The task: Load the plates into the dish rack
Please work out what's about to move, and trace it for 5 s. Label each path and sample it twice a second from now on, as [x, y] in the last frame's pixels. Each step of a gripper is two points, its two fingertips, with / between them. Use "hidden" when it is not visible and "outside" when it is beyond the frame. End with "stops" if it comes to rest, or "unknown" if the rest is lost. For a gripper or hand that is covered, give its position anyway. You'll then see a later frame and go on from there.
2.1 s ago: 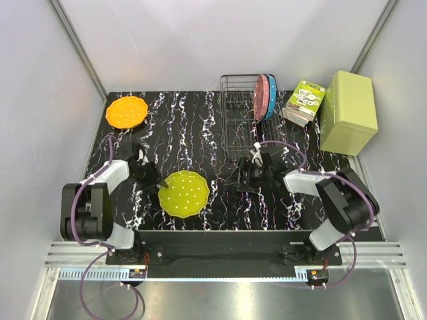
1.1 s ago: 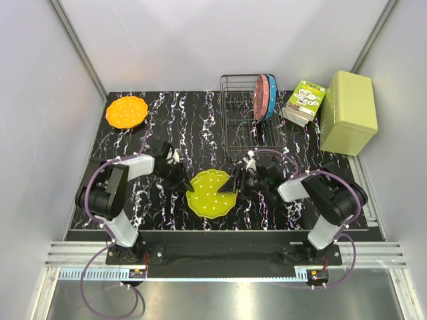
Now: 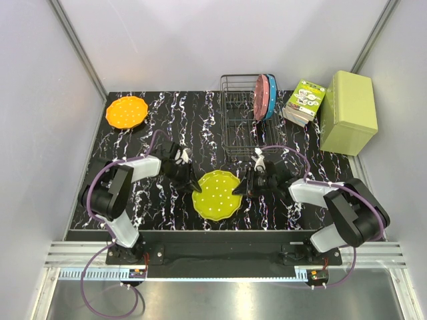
green dotted plate: [217, 195] [218, 173] [221, 109] [244, 77] [253, 79] [253, 83] [255, 92] [256, 97] stops
orange dotted plate: [127, 112] [127, 112] hidden [127, 112] [127, 112] [127, 112] [127, 112] [127, 112] [127, 112] [129, 115] [134, 127]
robot's left gripper: [197, 192]/[201, 191] [189, 163]/[198, 162] [136, 119]/[150, 116] [128, 133]/[142, 129] [129, 134]/[144, 130] [132, 139]/[147, 135] [135, 141]/[150, 137] [131, 138]/[153, 135] [140, 97]/[140, 97] [133, 117]/[133, 117] [141, 140]/[141, 140]
robot's right gripper: [234, 193]/[235, 193] [236, 168]/[237, 168] [240, 106]/[243, 105] [259, 81]/[262, 81] [261, 80]/[263, 80] [259, 83]/[261, 82] [256, 90]/[261, 89] [254, 85]/[264, 84] [225, 103]/[244, 91] [223, 135]/[239, 124] [226, 143]/[242, 133]

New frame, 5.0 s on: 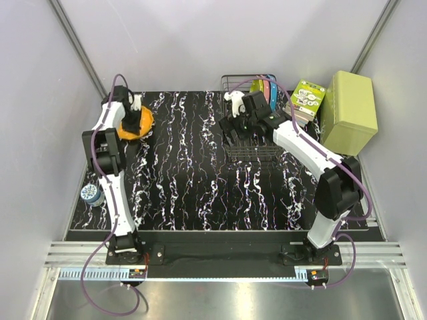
orange dotted plate: [132, 123] [146, 157] [156, 183] [159, 189] [162, 191] [174, 196] [189, 199] [190, 200] [190, 205] [192, 201] [192, 195]
robot's left gripper: [139, 135]/[139, 135] [159, 195]/[159, 195] [142, 158]/[156, 159] [126, 177]/[137, 172] [144, 182]/[150, 181] [154, 192]/[164, 189] [166, 201]/[176, 198] [168, 208]/[177, 206] [168, 208]/[175, 206] [170, 208]/[177, 207] [167, 196]/[174, 194]
robot's right gripper: [225, 141]/[241, 130] [232, 155]/[249, 145] [238, 162]/[253, 152] [245, 168]/[260, 162] [233, 183]/[246, 187] [215, 199]/[228, 202] [202, 193]/[217, 198] [199, 191]/[211, 194] [203, 202]/[212, 202] [202, 194]/[209, 196] [210, 194]/[211, 194]

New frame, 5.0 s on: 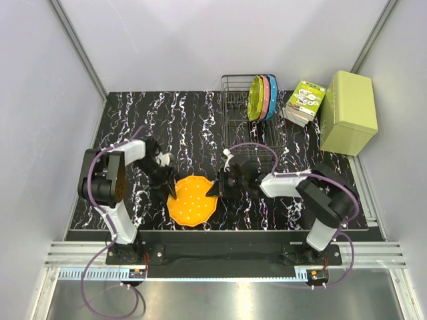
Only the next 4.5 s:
orange dotted plate: [192, 201] [191, 140] [231, 76] [247, 75] [250, 85] [249, 90] [248, 98] stops
robot's left gripper: [168, 199]/[176, 197] [126, 144]/[149, 145] [108, 139]/[133, 136] [110, 143]/[135, 139] [113, 145]/[137, 142] [116, 147]/[140, 144] [118, 147]/[142, 144] [118, 145]/[141, 143] [131, 130]/[155, 131] unknown
robot's right gripper: [209, 195]/[210, 195] [207, 136]/[209, 135] [242, 73]/[245, 73] [253, 74]/[256, 74] [257, 84]/[260, 84] [255, 88]/[257, 88] [251, 96]/[253, 95] [250, 93]/[269, 89] [262, 109]/[286, 105] unknown

